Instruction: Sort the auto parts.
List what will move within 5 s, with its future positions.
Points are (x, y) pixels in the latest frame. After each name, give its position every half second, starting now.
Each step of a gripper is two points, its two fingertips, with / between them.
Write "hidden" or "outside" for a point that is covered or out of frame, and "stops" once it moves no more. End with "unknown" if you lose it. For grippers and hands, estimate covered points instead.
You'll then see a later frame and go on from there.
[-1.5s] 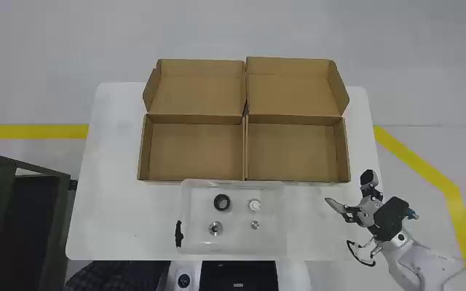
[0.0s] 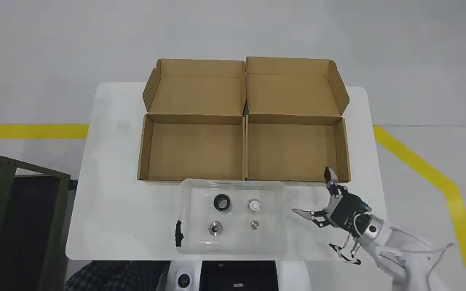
small bottle with white cap: (254, 205) (254, 205) (254, 205) (254, 205) (254, 205) (254, 205) (253, 208) (251, 206) (263, 189) (284, 171) (286, 166)
robot's right gripper: (291, 213)/(320, 170) (260, 236)/(280, 185) (246, 241)/(262, 189) (241, 237)/(256, 188) (243, 234)/(258, 188) (244, 219)/(252, 194) (244, 215)/(249, 200) (241, 217)/(246, 201) (258, 193)/(263, 177) (283, 172)/(287, 158) (287, 166)/(292, 152)

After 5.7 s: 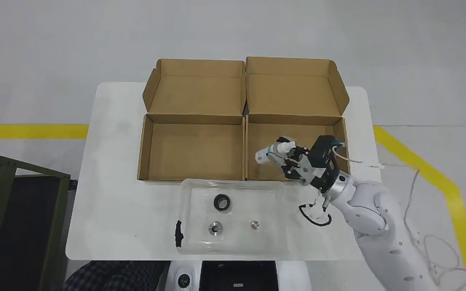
small bottle with white cap: (275, 152) (269, 135) stops
robot's right gripper: (267, 154)/(275, 142) (261, 136)/(271, 126) (258, 131)/(267, 122) (254, 138)/(273, 120) (259, 157)/(288, 118) (263, 209)/(285, 158) (254, 237)/(268, 185) (250, 239)/(260, 190) (250, 240)/(256, 196) (250, 237)/(252, 208) (250, 228)/(250, 219)

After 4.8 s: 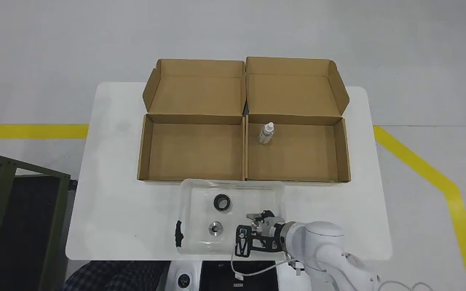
small vial with silver cap: (255, 225) (251, 223) (253, 206) (254, 188) (273, 164) (279, 156) (279, 150) (285, 141) (284, 139) stops
robot's right gripper: (250, 233)/(251, 214) (246, 227)/(246, 218) (243, 216)/(244, 208) (251, 192)/(253, 183) (276, 163)/(279, 155) (279, 157)/(282, 150) (274, 151)/(279, 144) (279, 141)/(284, 136) (278, 138)/(283, 134) (271, 143)/(283, 131) (272, 150)/(294, 126)

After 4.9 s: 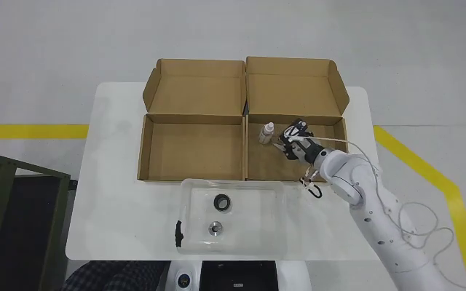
black cylindrical bushing: (222, 203) (222, 203) (222, 203) (222, 203) (222, 203) (221, 203) (220, 203) (219, 203) (222, 203) (231, 178) (238, 155)
robot's right gripper: (272, 147)/(293, 126) (263, 171)/(284, 140) (241, 208)/(258, 167) (226, 221)/(237, 184) (220, 223)/(229, 188) (216, 221)/(225, 188) (214, 217)/(221, 189) (213, 215)/(218, 194) (216, 216)/(221, 193) (230, 189)/(237, 169) (229, 162)/(239, 146)

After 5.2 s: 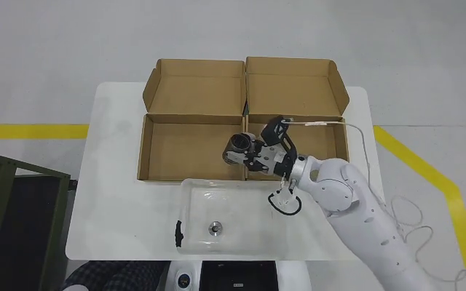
black cylindrical bushing: (237, 148) (236, 146) (236, 146) (229, 144) (217, 140) (215, 137) (218, 137) stops
robot's right gripper: (227, 154)/(237, 141) (226, 151)/(237, 138) (226, 151)/(237, 138) (218, 147)/(229, 133) (206, 146)/(218, 132) (206, 141)/(218, 128) (207, 142)/(220, 129) (199, 152)/(228, 123) (189, 187)/(210, 137) (204, 230)/(213, 174) (210, 240)/(215, 188)

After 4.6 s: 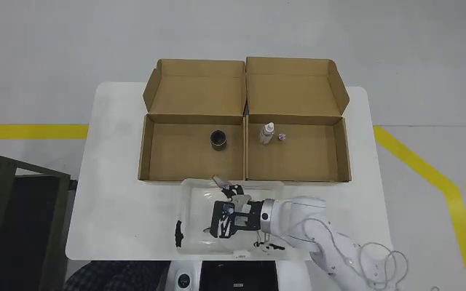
silver metal cylinder: hidden hidden (216, 228) (215, 228) (211, 222) (215, 204) (222, 183) (227, 165) (227, 149) (224, 143) (222, 151)
robot's right gripper: (206, 234)/(214, 179) (212, 242)/(216, 190) (217, 243)/(220, 196) (213, 238)/(212, 212) (207, 231)/(206, 218) (207, 213)/(210, 198) (214, 193)/(215, 177) (227, 170)/(226, 155) (222, 154)/(224, 142) (213, 145)/(220, 135) (210, 157)/(217, 146)

